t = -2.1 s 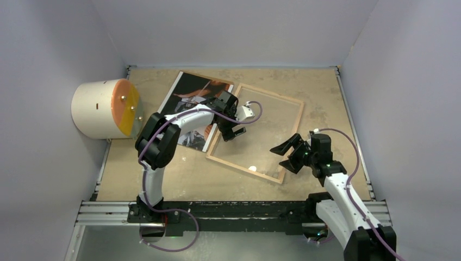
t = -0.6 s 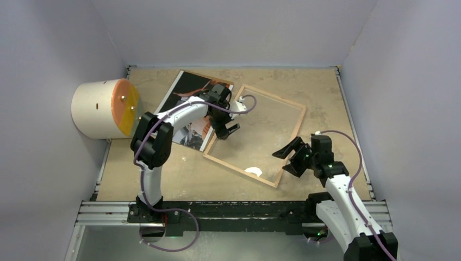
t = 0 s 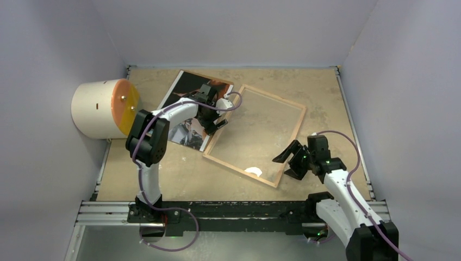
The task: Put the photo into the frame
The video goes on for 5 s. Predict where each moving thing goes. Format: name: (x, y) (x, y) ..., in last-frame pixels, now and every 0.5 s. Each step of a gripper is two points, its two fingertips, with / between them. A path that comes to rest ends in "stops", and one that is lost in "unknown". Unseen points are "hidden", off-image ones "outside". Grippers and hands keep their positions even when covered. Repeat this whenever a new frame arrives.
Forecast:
wooden picture frame: (257, 133) (257, 133) (260, 134) (262, 135) (264, 136) (267, 136) (262, 131) (261, 115) (260, 114) (259, 114) (256, 115)
clear plastic sheet: (257, 133) (257, 133) (260, 134) (262, 135) (264, 136) (267, 136) (262, 131) (260, 116) (258, 116) (256, 117) (254, 117)
robot's left gripper: (204, 118)/(213, 134) (204, 118)/(214, 134) (205, 119)/(214, 134) (211, 123)/(219, 139) (209, 121)/(218, 137) (216, 120)/(225, 135) (213, 117)/(222, 133) (214, 117)/(223, 133) (222, 123)/(231, 138) (213, 105)/(223, 122) (230, 116)/(232, 139)
robot's right gripper: (273, 160)/(284, 171) (268, 163)/(279, 173) (267, 162)/(278, 173) (265, 152)/(275, 163) (284, 139)/(300, 152) (285, 143)/(301, 154) (283, 135)/(294, 148) (278, 110)/(276, 119) (268, 110)/(268, 119) (265, 108)/(267, 118) (263, 108)/(263, 117)

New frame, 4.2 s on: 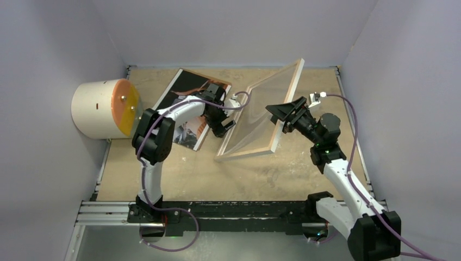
wooden picture frame: (260, 114) (258, 114) (255, 115) (254, 115) (254, 116) (254, 118) (255, 120) (255, 122) (255, 124) stops
clear plastic sheet: (257, 117) (255, 117) (253, 117) (251, 117) (252, 117) (252, 118) (253, 118) (254, 119) (255, 115) (257, 112) (255, 107)
robot's left gripper: (213, 122)/(223, 136) (216, 103)/(223, 122) (236, 123)/(236, 146) (247, 128)/(245, 153) (247, 120)/(249, 146) (244, 121)/(247, 141) (242, 128)/(243, 131) (240, 123)/(240, 125) (246, 107)/(246, 108) (238, 88)/(239, 89) (214, 63)/(215, 65)
robot's right gripper: (267, 107)/(268, 115) (265, 108)/(266, 117) (262, 109)/(263, 118) (263, 109)/(263, 117) (263, 109)/(263, 116) (262, 110)/(263, 118) (262, 111)/(263, 120) (266, 123)/(266, 133) (268, 140)/(270, 145) (272, 146)/(275, 149) (278, 148)/(283, 151)

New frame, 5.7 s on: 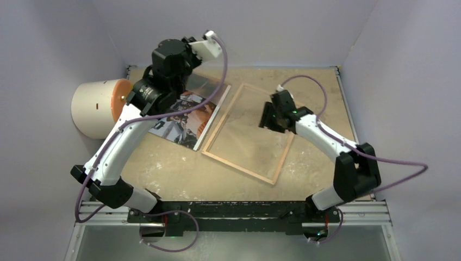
clear plastic sheet: (225, 78) (186, 64) (186, 76) (221, 96) (253, 121) (256, 134) (256, 138) stops
robot's left gripper: (179, 45)/(180, 46) (154, 40)/(156, 41) (163, 60)/(164, 61) (187, 81)/(188, 82) (222, 129)/(222, 130) (234, 145)/(234, 146) (240, 158)/(240, 159) (249, 153)/(250, 156) (243, 134)/(251, 150) (201, 104)/(213, 116) (204, 109)/(215, 121)
robot's right gripper: (260, 126)/(272, 129) (219, 117)/(229, 118) (220, 128)/(224, 128) (226, 117)/(243, 122) (253, 113)/(263, 125) (251, 121)/(259, 133) (253, 123)/(260, 133) (259, 123)/(262, 127) (266, 127)/(266, 127) (274, 128)/(274, 128) (276, 130)/(276, 130)

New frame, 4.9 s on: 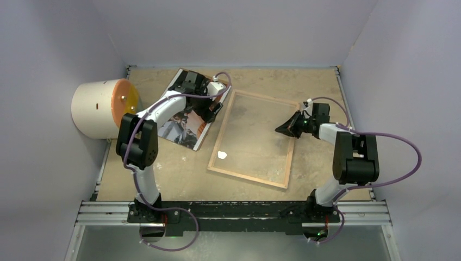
clear plastic sheet: (256, 138) (256, 138) (256, 138) (256, 138) (256, 137) (256, 137) (256, 136) (256, 133) (255, 132) (253, 130) (251, 128)
robot's left gripper: (203, 109)/(214, 121) (209, 112)/(220, 124) (210, 112)/(221, 124) (210, 111)/(221, 124) (210, 110)/(221, 122) (209, 111)/(220, 123) (208, 111)/(219, 123) (207, 115)/(216, 125) (207, 116)/(216, 127) (209, 118)/(215, 126) (213, 121)/(214, 124)
robot's right gripper: (276, 129)/(276, 129) (277, 134)/(277, 134) (277, 137)/(277, 137) (279, 134)/(279, 134) (281, 132)/(281, 132) (283, 134)/(283, 134) (282, 131)/(282, 131) (279, 122)/(279, 122) (279, 120)/(279, 120) (274, 117)/(274, 117) (269, 115)/(269, 115)

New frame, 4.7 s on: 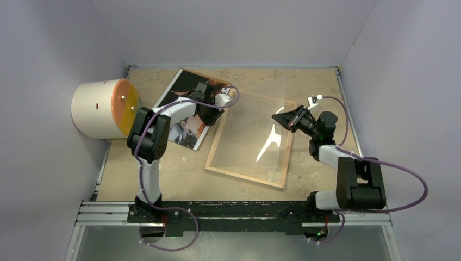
clear plastic sheet: (252, 128) (249, 127) (248, 126) (247, 126) (249, 130) (249, 133) (249, 135) stops
robot's right gripper: (272, 115)/(272, 115) (268, 115)/(268, 115) (265, 112)/(265, 112) (262, 110)/(262, 110) (268, 118)/(268, 118) (272, 122)/(272, 122) (272, 124)/(272, 124) (271, 128)/(271, 128) (271, 131)/(271, 133) stops

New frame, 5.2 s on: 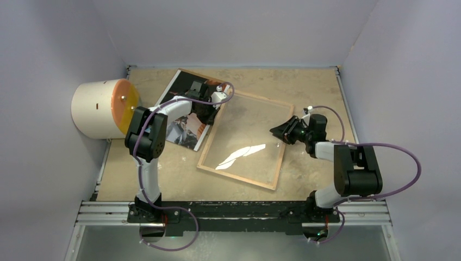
robot's right gripper: (270, 130)/(273, 133) (269, 130)/(271, 133) (269, 128)/(274, 135) (267, 126)/(274, 133) (265, 124)/(276, 131) (266, 126)/(279, 134) (266, 125)/(282, 132) stops

